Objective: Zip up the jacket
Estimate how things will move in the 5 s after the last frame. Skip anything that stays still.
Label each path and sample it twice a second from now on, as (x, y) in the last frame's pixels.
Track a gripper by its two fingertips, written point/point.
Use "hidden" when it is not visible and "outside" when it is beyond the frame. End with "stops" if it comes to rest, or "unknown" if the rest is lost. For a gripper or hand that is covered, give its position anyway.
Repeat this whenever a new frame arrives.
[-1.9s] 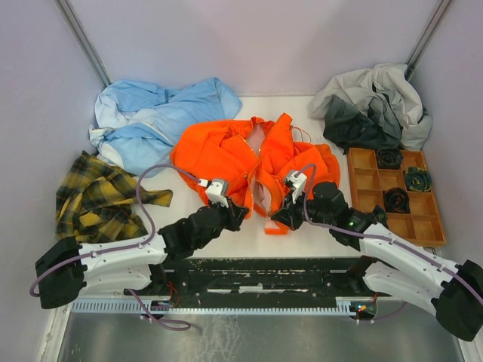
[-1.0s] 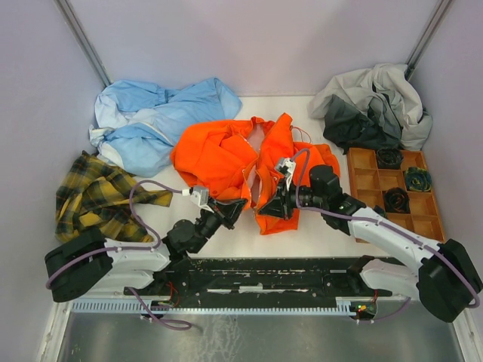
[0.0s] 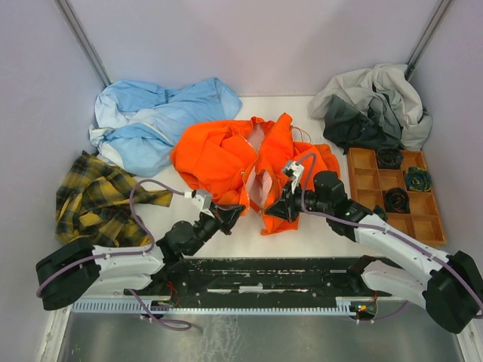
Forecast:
robot's left gripper: (244, 205)/(244, 205) (237, 231)/(237, 231) (236, 237)/(242, 239) (232, 238)/(242, 242) (230, 241)/(239, 245) (232, 244)/(238, 246) (236, 241)/(236, 241) (244, 224)/(244, 224) (245, 212)/(245, 212) (252, 216)/(252, 216) (255, 218)/(255, 218)
robot's right gripper: (266, 210)/(266, 210) (274, 206)/(274, 206) (275, 205)/(275, 205) (275, 205)/(275, 205) (276, 205)/(276, 205) (276, 205)/(276, 205) (276, 206)/(276, 206) (273, 210)/(273, 210) (269, 216)/(269, 216) (264, 219)/(264, 219) (261, 223)/(261, 223)

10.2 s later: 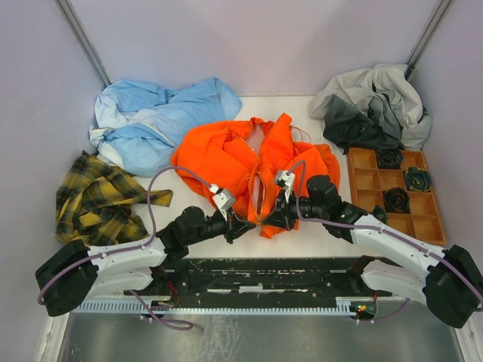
robot's left gripper: (255, 225)/(255, 225) (255, 228)/(255, 228) (248, 219)/(254, 224) (245, 216)/(252, 218) (250, 219)/(253, 220) (251, 223)/(251, 223) (250, 221)/(250, 221) (250, 223)/(250, 223) (251, 223)/(251, 223) stops
robot's right gripper: (263, 220)/(263, 220) (262, 221)/(262, 221) (260, 221)/(260, 221) (259, 221)/(259, 221) (258, 221)/(258, 221) (259, 217)/(259, 217) (264, 216)/(266, 213) (263, 227)/(269, 214) (256, 244)/(259, 226) (252, 229)/(258, 215) (255, 223)/(260, 214)

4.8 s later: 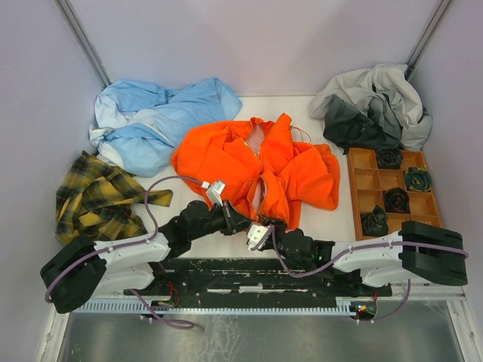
robot's left gripper: (255, 223)/(255, 223) (253, 223)/(253, 223) (253, 224)/(253, 224) (251, 229)/(251, 229) (252, 229)/(252, 229) (252, 231)/(252, 231) (248, 232)/(248, 232) (237, 228)/(243, 229) (243, 212)/(254, 213) (248, 216)/(248, 216) (228, 218)/(228, 218)
robot's right gripper: (253, 225)/(258, 214) (260, 221)/(264, 215) (261, 223)/(262, 221) (260, 222)/(260, 222) (259, 223)/(259, 222) (261, 220)/(261, 220) (268, 199)/(268, 199) (260, 201)/(260, 201) (258, 201)/(258, 201) (265, 192)/(265, 192) (283, 160)/(283, 160)

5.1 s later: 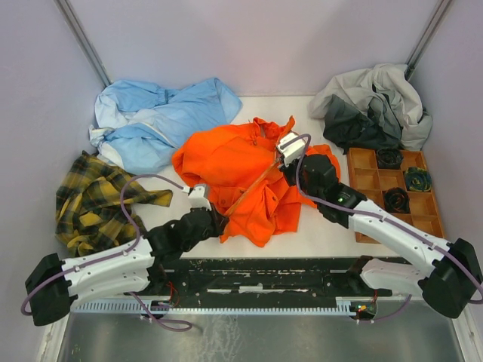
orange jacket: (254, 176) (254, 178) (254, 182) (255, 181) (259, 172) (265, 169) (265, 178) (263, 179) stops
robot's left gripper: (227, 218)/(227, 218) (217, 213)/(227, 213) (240, 187)/(255, 190) (253, 183)/(253, 183) (242, 130)/(242, 130) (243, 112)/(243, 112) (221, 178)/(221, 178) (204, 187)/(204, 187) (202, 189)/(202, 189) (214, 201)/(216, 200) (192, 200)/(203, 198)
robot's right gripper: (283, 159)/(283, 159) (277, 165)/(277, 165) (266, 180)/(266, 180) (272, 173)/(272, 173) (285, 123)/(285, 123) (296, 113)/(296, 113) (281, 173)/(281, 173) (295, 169)/(295, 169) (302, 170)/(302, 170) (313, 181)/(313, 181) (325, 190)/(352, 186)

